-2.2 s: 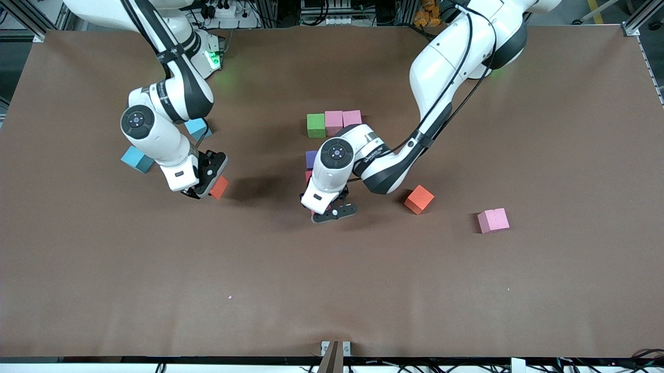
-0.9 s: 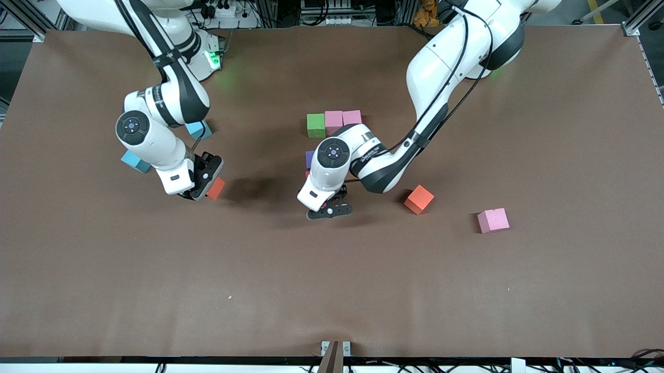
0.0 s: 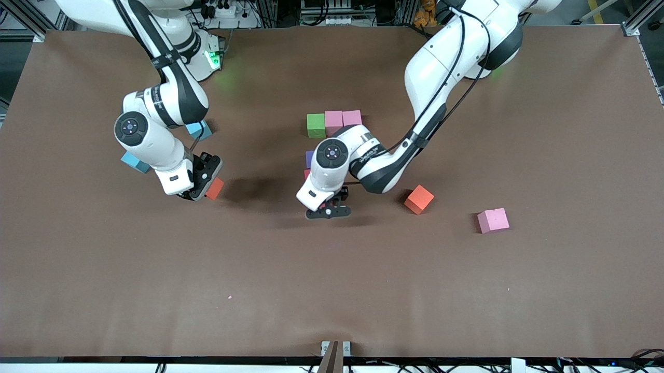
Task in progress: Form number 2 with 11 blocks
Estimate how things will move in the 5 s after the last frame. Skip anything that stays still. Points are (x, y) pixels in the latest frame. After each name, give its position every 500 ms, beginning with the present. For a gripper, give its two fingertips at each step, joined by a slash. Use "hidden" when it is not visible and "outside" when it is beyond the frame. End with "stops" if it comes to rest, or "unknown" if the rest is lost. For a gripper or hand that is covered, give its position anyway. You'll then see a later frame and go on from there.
orange block: (213, 188) (213, 188) (215, 190) (259, 189) (299, 190) (338, 192) (348, 197) (347, 201) (344, 200) stops
robot's left gripper: (310, 204)/(332, 202) (303, 206)/(331, 204) (328, 217)/(358, 211) (390, 222)/(420, 207) (440, 222)/(464, 202) (428, 214)/(444, 191) (417, 213)/(431, 191) (415, 210)/(430, 188) (412, 213)/(425, 194) (413, 213)/(422, 200) (410, 218)/(417, 204)
robot's right gripper: (204, 194)/(214, 179) (204, 194)/(214, 179) (205, 196)/(214, 180) (250, 197)/(257, 179) (316, 205)/(320, 187) (347, 199)/(347, 183) (352, 207)/(352, 192) (349, 208)/(349, 193) (344, 208)/(345, 193) stops

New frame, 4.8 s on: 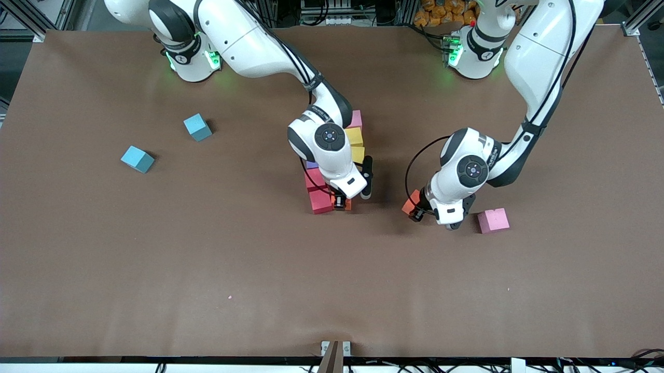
orange block: (415, 204) (412, 208) (409, 211) (406, 214) (405, 214) (402, 214) (386, 208) (371, 204) (367, 202) (362, 201) (359, 199)
robot's left gripper: (413, 215)/(421, 201) (404, 219)/(410, 205) (404, 221)/(410, 206) (404, 227)/(409, 211) (404, 227)/(409, 211) (403, 227)/(407, 211) (387, 220)/(389, 204) (373, 216)/(372, 199) (364, 212)/(362, 196) stops
robot's right gripper: (342, 207)/(344, 191) (342, 206)/(343, 190) (341, 206)/(343, 190) (340, 207)/(342, 191) (340, 211)/(342, 187) (339, 203)/(342, 177) (279, 200)/(290, 171) (167, 205)/(195, 177) (94, 179)/(133, 166) (49, 166)/(90, 160) (36, 163)/(77, 160)

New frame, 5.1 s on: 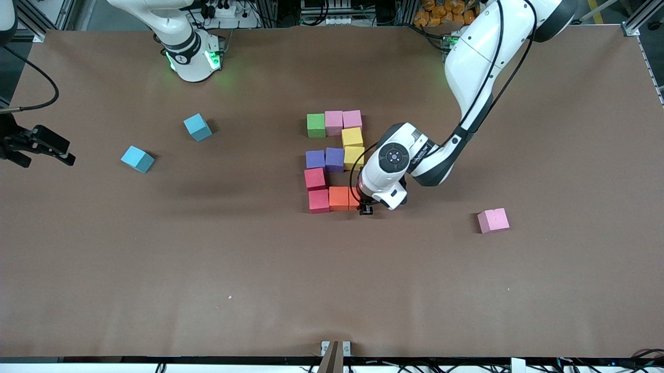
robot's left gripper: (360, 209)/(358, 193) (356, 209)/(354, 193) (356, 213)/(355, 190) (360, 217)/(358, 190) (379, 222)/(379, 192) (423, 228)/(432, 198) (466, 218)/(486, 190) (515, 188)/(548, 169) (527, 177)/(565, 164) (527, 166)/(567, 157) (542, 147)/(585, 143)
robot's right gripper: (32, 164)/(72, 162) (31, 163)/(71, 162) (23, 156)/(67, 156) (30, 146)/(72, 146) (29, 145)/(71, 146) (29, 147)/(71, 147) (24, 148)/(69, 148) (30, 142)/(73, 142) (31, 141)/(74, 141) (20, 143)/(64, 142) (24, 145)/(67, 145)

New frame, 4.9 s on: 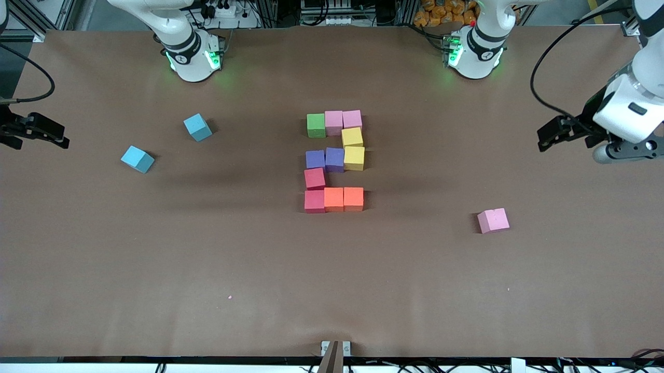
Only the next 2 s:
robot's left gripper: (541, 149)/(584, 144) (549, 132)/(594, 131) stops

